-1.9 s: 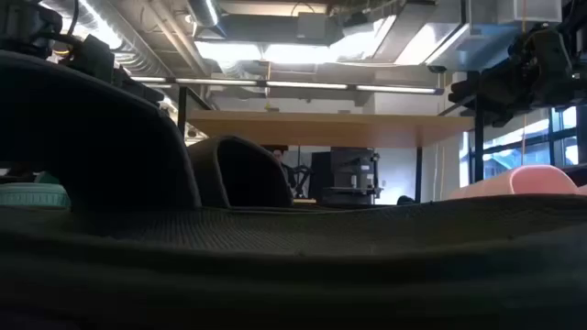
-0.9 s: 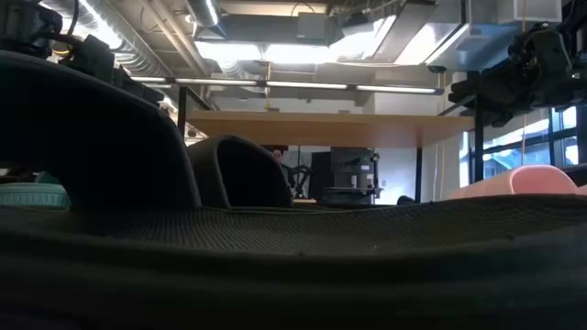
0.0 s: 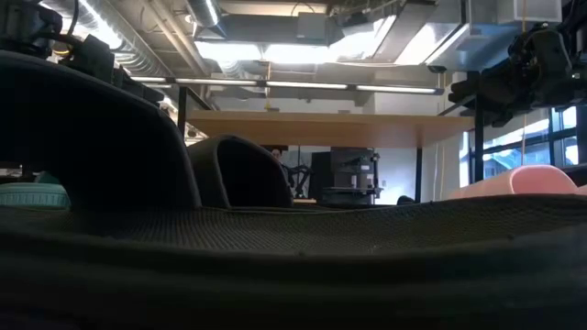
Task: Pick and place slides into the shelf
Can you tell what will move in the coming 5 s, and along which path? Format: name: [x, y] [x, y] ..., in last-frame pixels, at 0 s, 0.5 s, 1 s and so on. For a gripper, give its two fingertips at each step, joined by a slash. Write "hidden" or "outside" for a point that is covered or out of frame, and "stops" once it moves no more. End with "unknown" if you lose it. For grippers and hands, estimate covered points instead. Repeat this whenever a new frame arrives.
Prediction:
robot's right gripper: [451, 90]/[447, 98] [451, 90]/[447, 98] [451, 89]/[447, 98] [450, 89]/[447, 98] [455, 48]/[452, 53] [434, 30]/[428, 33] [525, 8]/[513, 17] outside outside outside outside

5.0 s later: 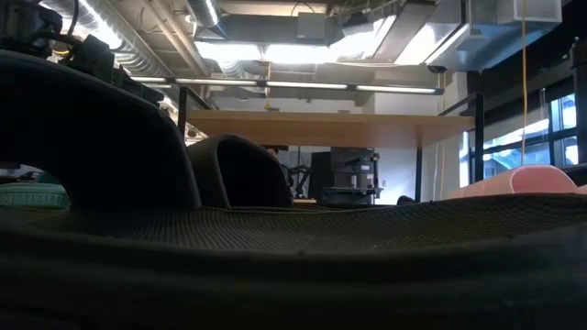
pink slide sandal: [584, 190] [584, 190] [584, 189] [584, 187] [583, 186] [530, 141] [463, 85] [396, 29] [400, 77] [427, 72] [414, 82]
pink slide sandal: [521, 192] [521, 192] [521, 192] [521, 192] [521, 192] [515, 192] [507, 192] [499, 192] stops
robot's right gripper: outside outside outside outside outside outside outside [385, 41]/[386, 41] [392, 77]/[392, 77] [411, 75]/[411, 75] [402, 88]/[402, 88]

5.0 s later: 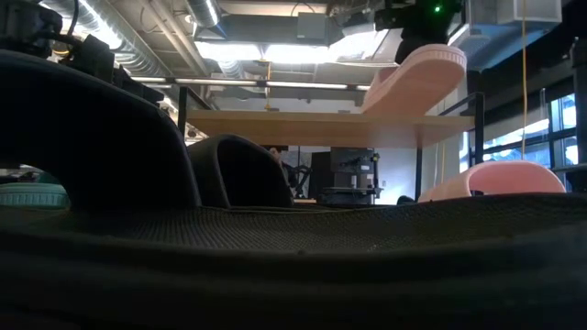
pink slide sandal: [414, 82] [426, 92] [432, 98] stops
robot's right gripper: [402, 88]/[402, 88] [412, 100]/[412, 100] [416, 109]/[416, 109] [415, 111]/[414, 107] [414, 111]/[413, 107] [414, 111]/[413, 107] [413, 114]/[408, 102] [414, 116]/[409, 101] [415, 77]/[409, 72] [486, 20]/[460, 37] [561, 134]/[511, 131]

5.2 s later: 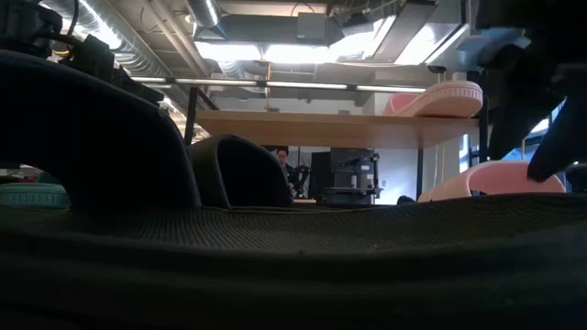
pink slide sandal: [499, 192] [499, 192] [499, 192] [499, 191] [502, 172] [489, 90] [354, 9] [359, 53] [363, 90] [367, 88] [371, 93]
robot's right gripper: [529, 180]/[492, 162] [498, 199]/[477, 175] [492, 200]/[472, 176] [484, 198]/[466, 177] [477, 188]/[476, 188] [452, 40]/[452, 40] outside [342, 56]/[342, 55] [344, 103]/[344, 103] [347, 91]/[347, 91] [351, 93]/[351, 93]

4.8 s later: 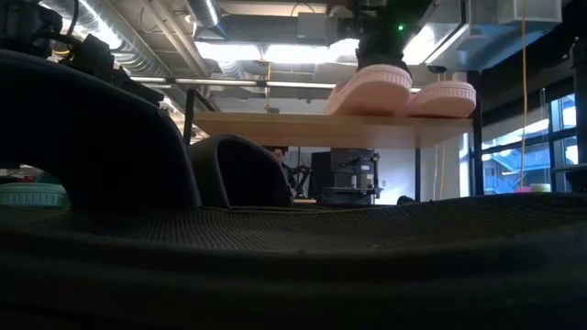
robot's right gripper: [350, 98]/[350, 98] [356, 95]/[356, 95] [357, 97]/[357, 95] [358, 98]/[357, 94] [358, 98]/[357, 94] [358, 98]/[357, 94] [360, 100]/[359, 93] [361, 100]/[361, 91] [362, 97]/[361, 88] [369, 100]/[368, 93] [368, 39]/[367, 37]

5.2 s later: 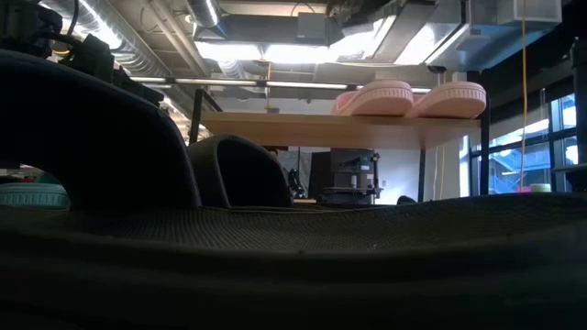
black slide sandal: [275, 191] [275, 191] [275, 191] [275, 191] [275, 191] [273, 192] [272, 192] [277, 184] [265, 108] [261, 58] [282, 73]
robot's right gripper: [367, 12]/[362, 15] outside [302, 34]/[291, 33] [282, 122]/[269, 108] [260, 158]/[249, 140] [255, 152]/[244, 135] [233, 162]/[227, 145] [232, 160]/[232, 158] [220, 57]/[220, 57] [289, 5]/[290, 5] [308, 63]/[308, 63]

